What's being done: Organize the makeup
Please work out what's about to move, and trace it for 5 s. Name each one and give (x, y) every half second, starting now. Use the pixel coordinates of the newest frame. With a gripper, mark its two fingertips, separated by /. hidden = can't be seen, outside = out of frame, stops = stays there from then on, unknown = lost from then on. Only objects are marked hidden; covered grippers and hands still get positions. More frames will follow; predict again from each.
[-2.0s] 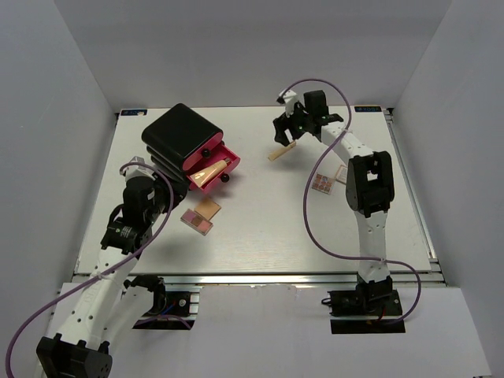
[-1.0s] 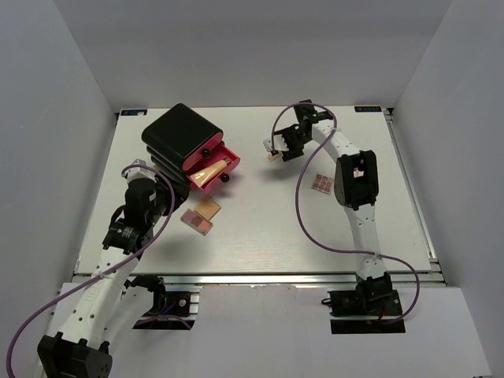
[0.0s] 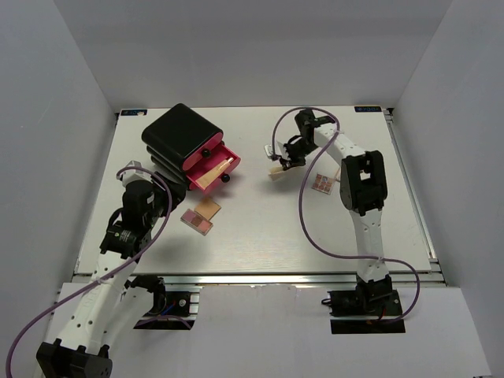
small beige tube: (282, 171) (238, 154) (208, 177) (206, 169) hidden hidden hidden hidden hidden hidden hidden
pink drawer with black knob: (213, 169) (213, 169) (213, 169) (213, 169) (213, 168) (212, 166) (206, 161) stops
robot's left gripper: (173, 195)/(185, 186) (172, 194)/(183, 184) (171, 194)/(183, 184) (182, 187)/(184, 185) (237, 181)/(237, 181) (224, 191)/(230, 195) (206, 173)/(224, 183) (197, 167)/(216, 176) (211, 170)/(213, 171) (172, 144)/(198, 137) (170, 162)/(196, 153)
robot's right gripper: (282, 169)/(282, 169) (239, 153)/(239, 153) (211, 174)/(210, 172) (213, 160)/(213, 159) (279, 131)/(279, 131) (298, 141)/(298, 141) (300, 146)/(300, 146) (300, 146)/(300, 146) (275, 173)/(281, 164) (213, 181)/(225, 180) (210, 172)/(218, 173)

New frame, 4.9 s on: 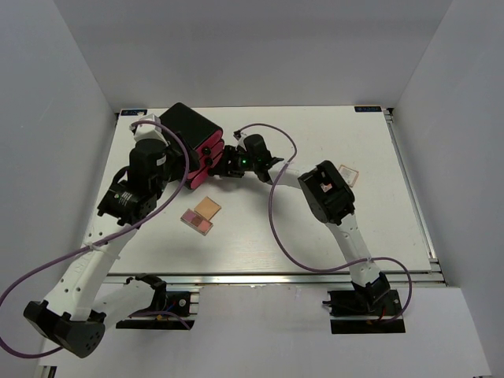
pink drawer with black knob: (206, 169) (206, 169) (207, 170) (215, 176) stops
tan square palette: (208, 208) (208, 208) (208, 208) (211, 210) (212, 210) (213, 212) (213, 212) (214, 214) (215, 216) (221, 215) (233, 186)
robot's left gripper: (170, 162)/(196, 153) (171, 161)/(197, 151) (172, 180)/(195, 167) (174, 200)/(196, 188) (185, 218)/(207, 210) (199, 214)/(221, 208) (201, 207)/(223, 200) (200, 212)/(222, 204) (204, 211)/(221, 204) (211, 216)/(230, 209) (222, 185)/(239, 175)
robot's right gripper: (210, 172)/(219, 174) (209, 168)/(214, 169) (215, 172)/(219, 173) (226, 182)/(230, 182) (224, 181)/(236, 181) (250, 182)/(262, 173) (279, 180)/(292, 170) (282, 179)/(295, 169) (283, 178)/(296, 168) (284, 174)/(297, 164) (285, 174)/(297, 164)

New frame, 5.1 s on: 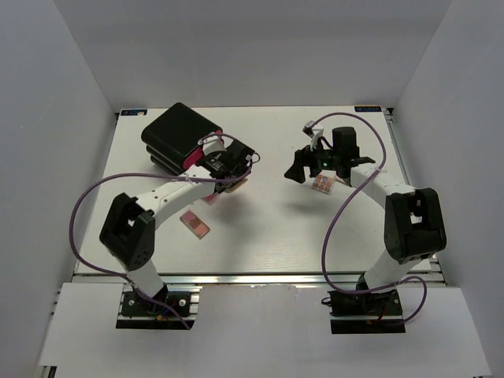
tan square palette: (234, 182) hidden hidden hidden hidden (217, 171) stops
multicolor eyeshadow palette: (323, 183) (323, 183) (323, 183) (323, 183) (323, 183) (323, 183) (323, 183) (323, 184) (307, 185) (257, 182) (220, 172)
robot's left gripper: (222, 181)/(239, 170) (204, 173)/(218, 160) (204, 176)/(218, 164) (206, 182)/(214, 176) (212, 178)/(221, 172) (181, 214)/(195, 200) (182, 233)/(197, 215) (183, 237)/(197, 218) (183, 239)/(197, 220) (184, 240)/(197, 221) (181, 245)/(193, 225)
robot's right gripper: (285, 174)/(298, 164) (289, 176)/(303, 166) (290, 175)/(303, 165) (290, 175)/(304, 165) (300, 171)/(314, 155) (315, 162)/(331, 150) (324, 178)/(332, 160) (320, 193)/(326, 176) (319, 194)/(324, 180) (237, 181)/(245, 168) (214, 176)/(227, 166)

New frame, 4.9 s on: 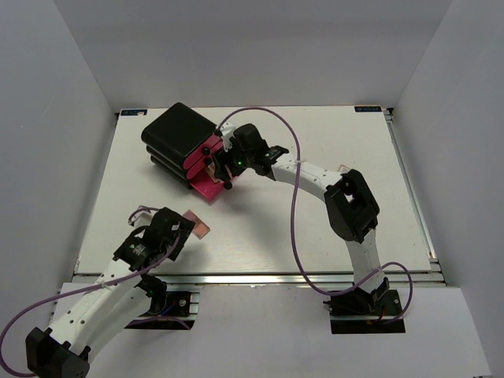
square palette with white label: (346, 176) (346, 176) (346, 176) (346, 176) (346, 176) (346, 176) (340, 178) (317, 181) (242, 172) (217, 171) (220, 173)
robot's right gripper: (216, 175)/(228, 164) (212, 173)/(225, 162) (216, 181)/(230, 166) (254, 151)/(265, 140) (332, 181)/(348, 169) (344, 181)/(356, 167) (341, 184)/(350, 171) (310, 190)/(317, 177) (222, 173)/(233, 159) (212, 175)/(224, 162) (218, 179)/(230, 166)

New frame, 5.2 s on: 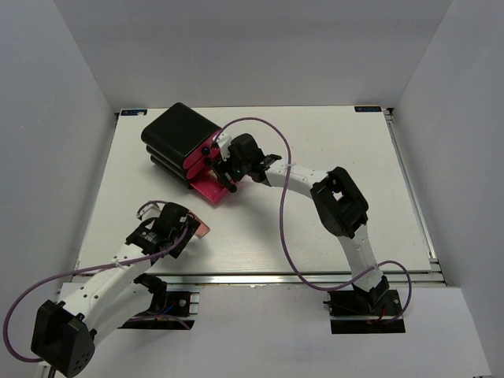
rectangular pink blush palette: (194, 224) (194, 224) (194, 224) (194, 224) (216, 199) (227, 182) (224, 183) (220, 183) (217, 182) (216, 177) (212, 182)
robot's left gripper: (184, 244)/(197, 225) (182, 238)/(197, 220) (184, 232)/(200, 218) (189, 227)/(199, 219) (210, 201)/(220, 190) (224, 182)/(231, 171) (219, 187)/(226, 176) (217, 191)/(219, 177) (215, 188)/(216, 175) (216, 186)/(216, 167) (218, 170)/(218, 168)
robot's right gripper: (218, 181)/(231, 167) (228, 168)/(239, 150) (260, 173)/(272, 157) (263, 171)/(275, 156) (266, 171)/(278, 155) (269, 173)/(281, 157) (269, 172)/(282, 157) (270, 173)/(282, 158) (273, 172)/(286, 157) (274, 174)/(286, 159) (273, 180)/(283, 164)

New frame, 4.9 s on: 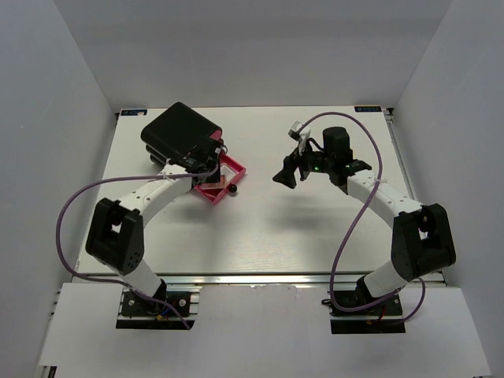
pink drawer with black knob: (219, 179) (219, 179) (219, 179) (219, 179) (219, 179) (219, 179) (219, 179) (219, 179) (209, 172) (206, 169) (206, 169)
square palette with white label: (224, 174) (224, 174) (221, 173) (220, 173) (221, 173) (222, 174) (223, 174) (223, 174) (211, 169) hidden hidden
rectangular pink blush palette: (212, 182) (212, 183) (213, 183) (212, 184) (209, 186) (209, 187) (209, 187) (209, 187) (199, 179) hidden hidden
robot's left gripper: (218, 173)/(218, 166) (196, 186)/(196, 186) (156, 198)/(157, 195) (154, 205)/(155, 202) (153, 207)/(155, 202) (163, 191)/(168, 186) (184, 177)/(199, 172) (172, 181)/(189, 173) (170, 186)/(188, 177) (166, 190)/(184, 180) (164, 191)/(182, 180)
robot's right gripper: (273, 178)/(284, 162) (250, 185)/(250, 185) (231, 179)/(231, 179) (224, 175)/(224, 175) (221, 179)/(221, 179) (235, 183)/(236, 176) (252, 200)/(252, 200) (238, 193)/(235, 183) (226, 189)/(218, 169) (220, 181)/(217, 173) (220, 181)/(219, 179)

